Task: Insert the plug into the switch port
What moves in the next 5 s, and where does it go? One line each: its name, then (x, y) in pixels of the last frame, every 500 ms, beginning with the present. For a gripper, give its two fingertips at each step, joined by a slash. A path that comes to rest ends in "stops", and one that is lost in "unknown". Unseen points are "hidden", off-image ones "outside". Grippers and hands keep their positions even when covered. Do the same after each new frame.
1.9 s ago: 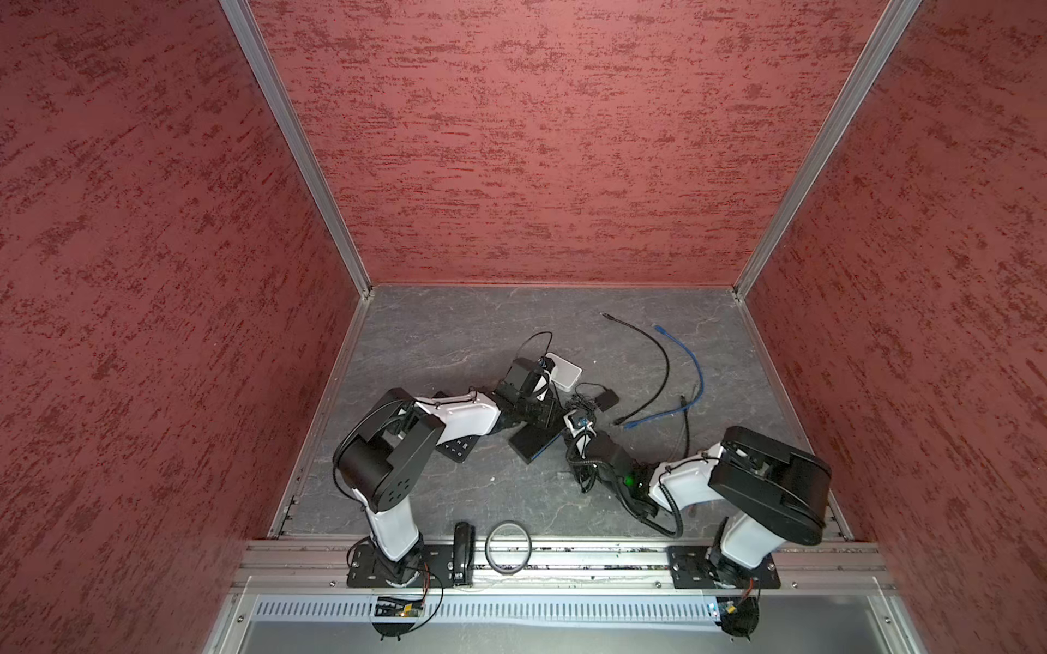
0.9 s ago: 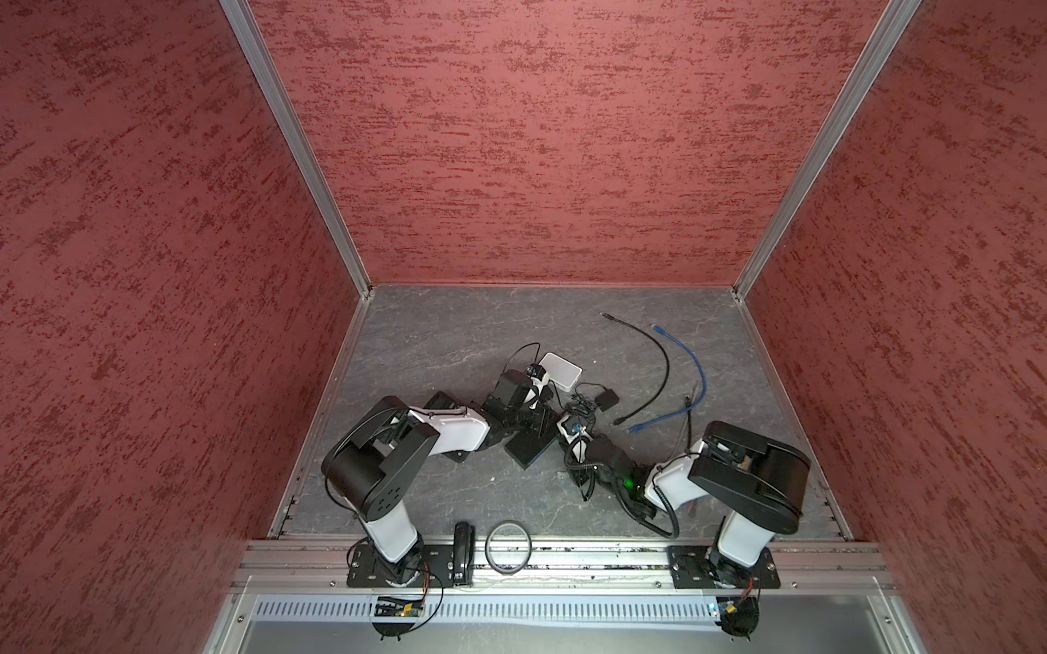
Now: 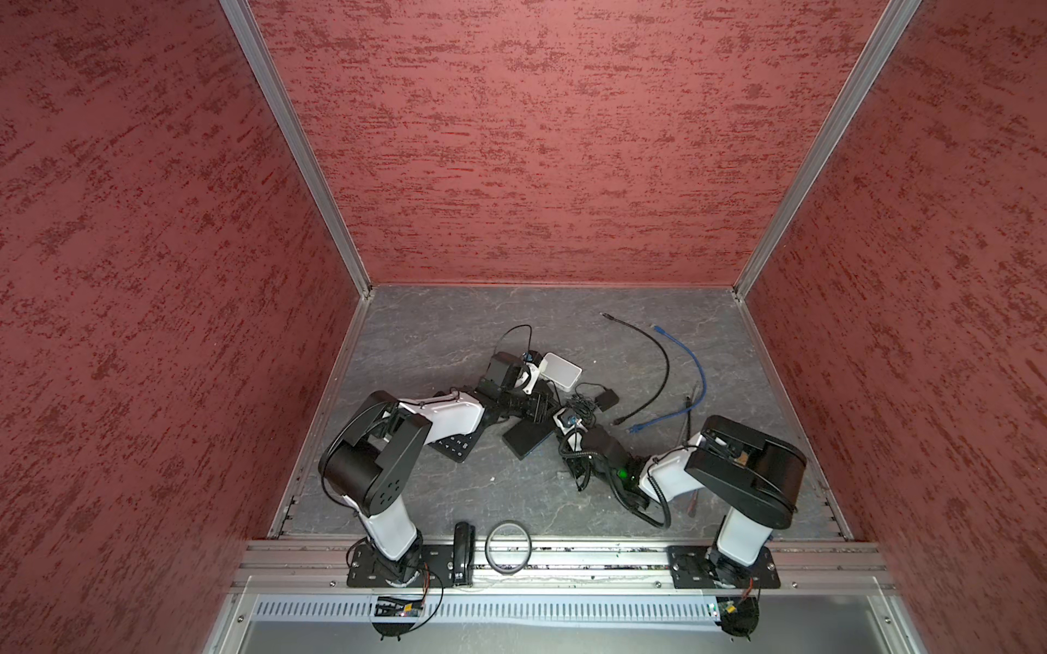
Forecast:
robot's left gripper: (543, 401)/(558, 407) (535, 394)/(550, 399) (536, 409)/(552, 419) (525, 418)/(542, 429) (520, 417)/(536, 428) (517, 418)/(534, 428) (516, 419)/(533, 429) (507, 412)/(525, 419) (509, 410)/(526, 415) (526, 413)/(542, 418) (530, 413)/(545, 418)
robot's right gripper: (560, 437)/(564, 434) (552, 431)/(569, 417) (559, 454)/(571, 436) (562, 470)/(568, 448) (575, 491)/(577, 470) (570, 485)/(571, 470) (571, 481)/(571, 476) (563, 462)/(565, 458) (555, 458)/(557, 454) stops

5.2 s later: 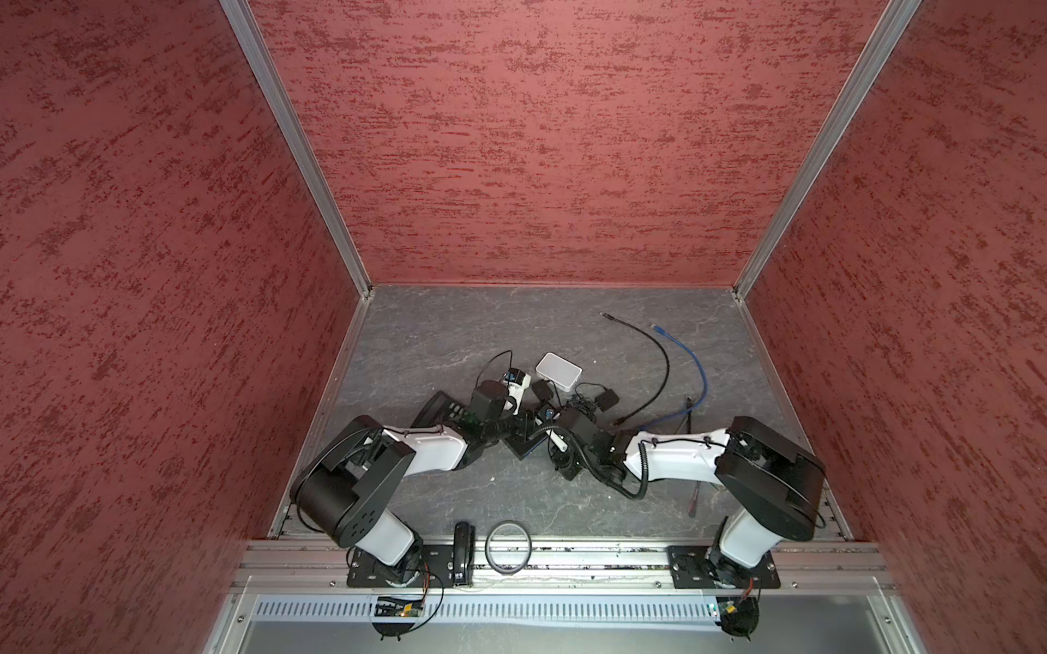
robot's right gripper: (552, 452)/(555, 449) (546, 446)/(548, 444) (546, 449)/(549, 446) (547, 454)/(550, 451) (549, 452)/(551, 449) (550, 448)/(553, 446) (550, 447)/(553, 444) (550, 443)/(553, 441) (549, 440)/(551, 437) (548, 437)/(551, 434) (535, 435)/(538, 432)

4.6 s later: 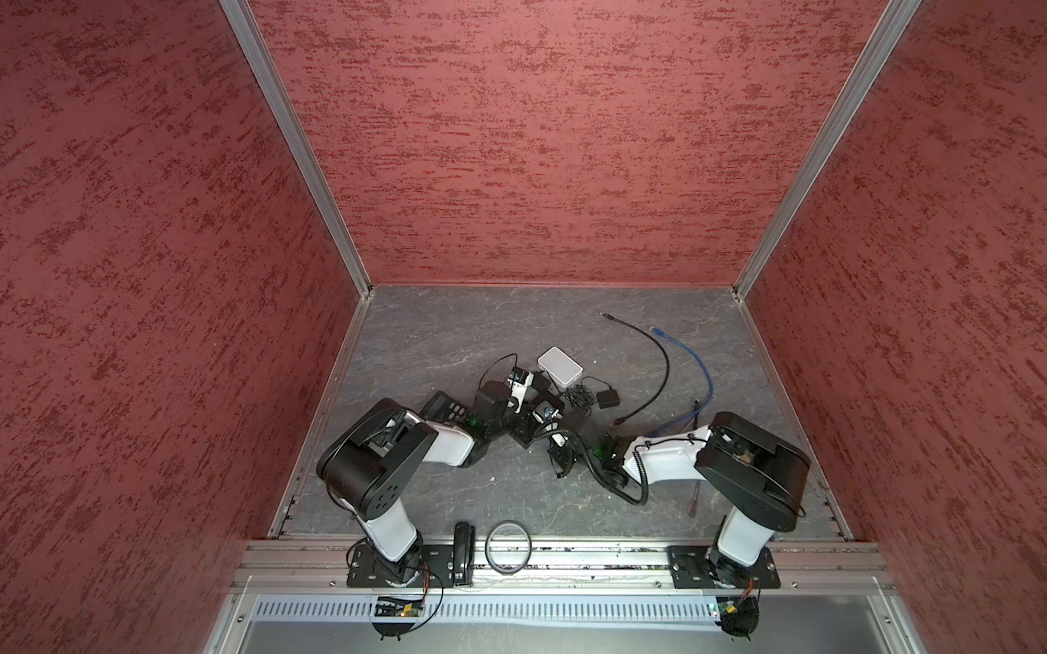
black network switch: (533, 420) (520, 416) (512, 409) (495, 387) (487, 376) stops
black cable with plug: (651, 469) (633, 462) (622, 457) (596, 447) (582, 443) stops
robot's left gripper: (530, 406)/(543, 412) (511, 408)/(528, 413) (502, 385)/(519, 388) (479, 349)/(499, 352) (472, 364)/(494, 365) (472, 373)/(496, 373) (468, 378)/(499, 377) (467, 381)/(500, 375) (488, 391)/(522, 390) (495, 392)/(529, 394) (506, 397)/(540, 403)
robot's right gripper: (546, 436)/(548, 433) (533, 433)/(535, 430) (531, 431)/(534, 428) (506, 397)/(509, 394) (497, 388)/(500, 386) (498, 386)/(503, 383) (499, 397)/(514, 387) (533, 390)/(551, 385) (586, 418)/(603, 417) (580, 407)/(591, 407) (585, 403)/(586, 403)

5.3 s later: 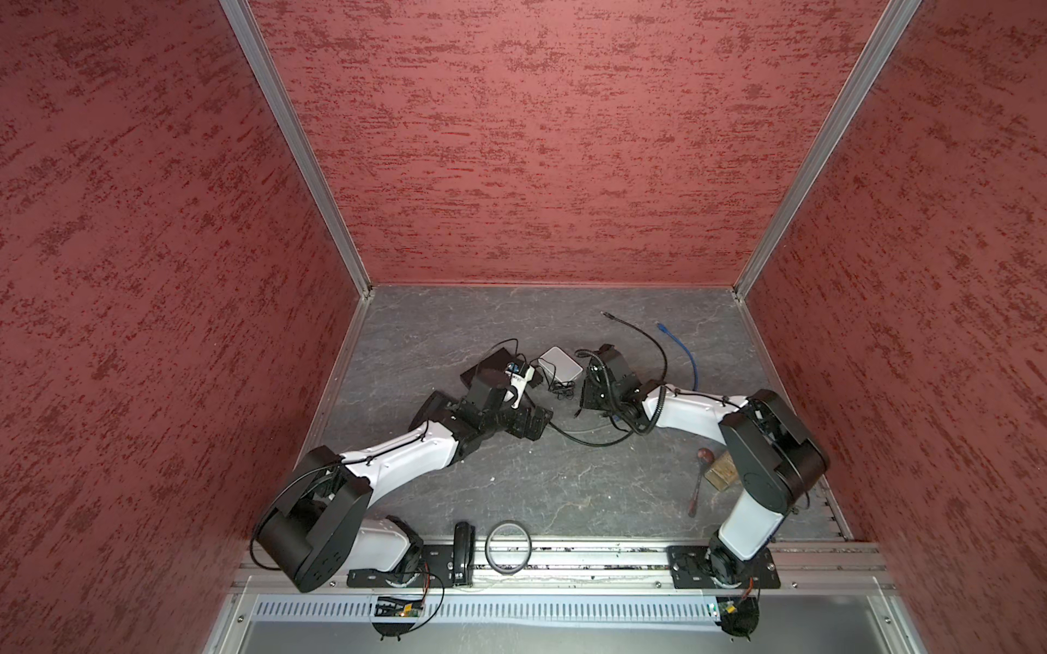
robot's left gripper: (519, 400)/(551, 415) (549, 401)/(575, 415) (564, 406)/(579, 413) (574, 409)/(582, 413) (581, 411)/(583, 412) (576, 414)/(578, 414) (580, 406)/(582, 407) stops

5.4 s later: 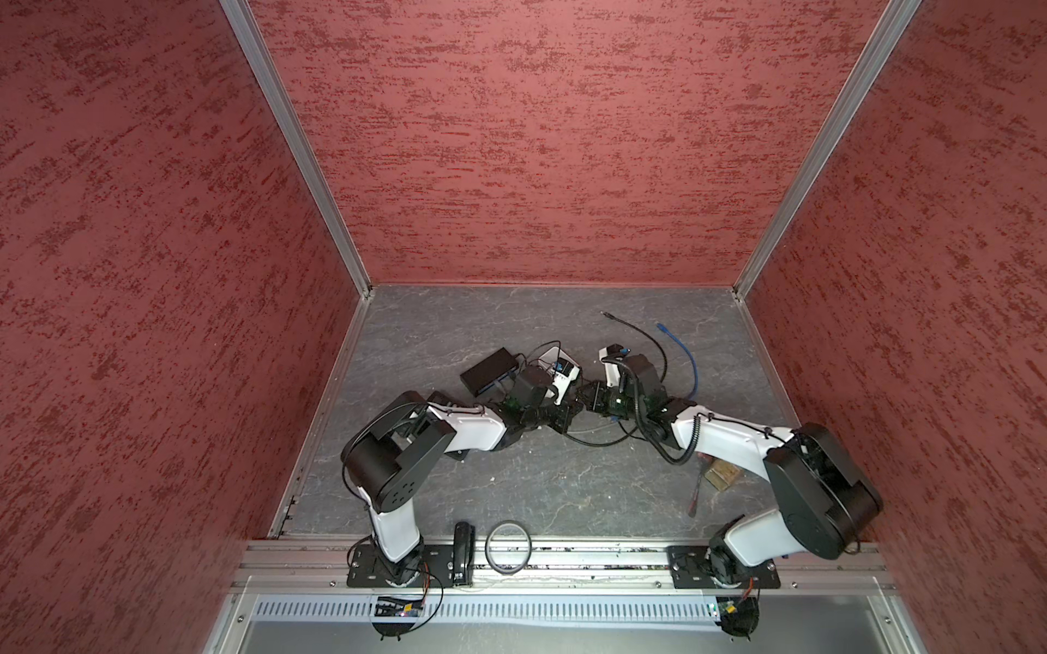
robot's left gripper: (581, 406)/(582, 407) (571, 407)/(582, 413) (538, 392)/(557, 401) (527, 363)/(553, 374) (535, 344)/(565, 363) (535, 355)/(568, 365) (538, 366)/(571, 371) (536, 363)/(569, 371) (537, 331)/(570, 344) (537, 336)/(568, 349) (522, 341)/(552, 356)
robot's right gripper: (577, 391)/(579, 391) (579, 387)/(580, 387) (612, 375)/(614, 376) (631, 373)/(632, 373) (630, 380)/(631, 380) (628, 385)/(629, 386) stops

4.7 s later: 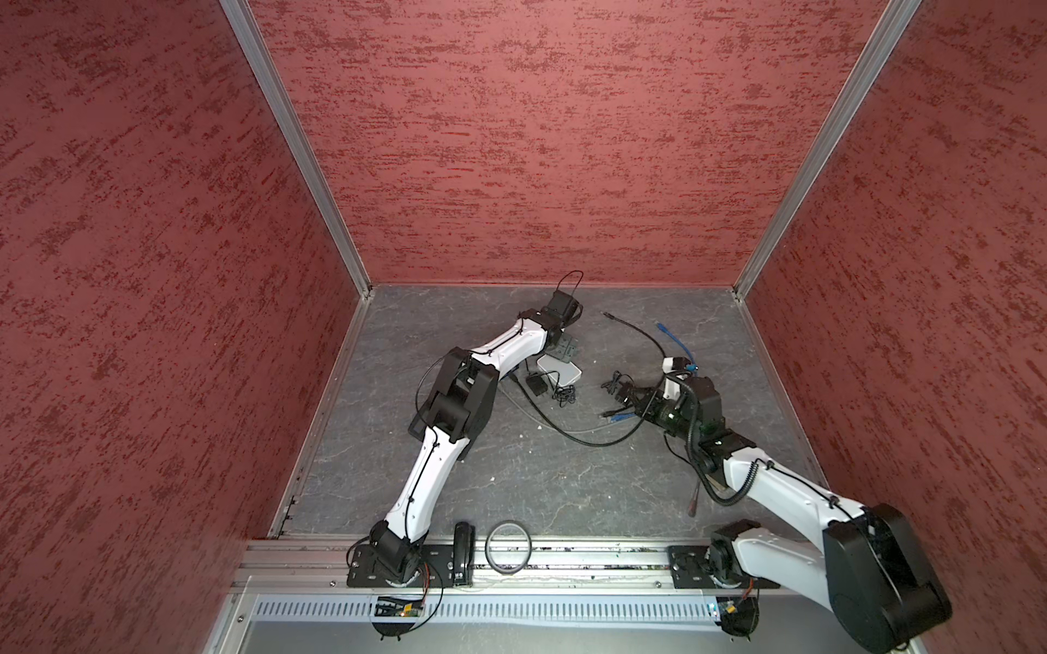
small white switch box: (558, 371) (550, 383) stops
black power adapter: (537, 384) (528, 403) (535, 422) stops
robot's left gripper: (532, 336)/(563, 350) (517, 345)/(547, 361) (508, 354)/(538, 374) (525, 359)/(552, 383) (535, 372)/(558, 402) (543, 358)/(565, 388) (549, 369)/(567, 402) (537, 368)/(555, 400) (533, 360)/(555, 388) (525, 377)/(549, 399) (531, 381)/(549, 398)

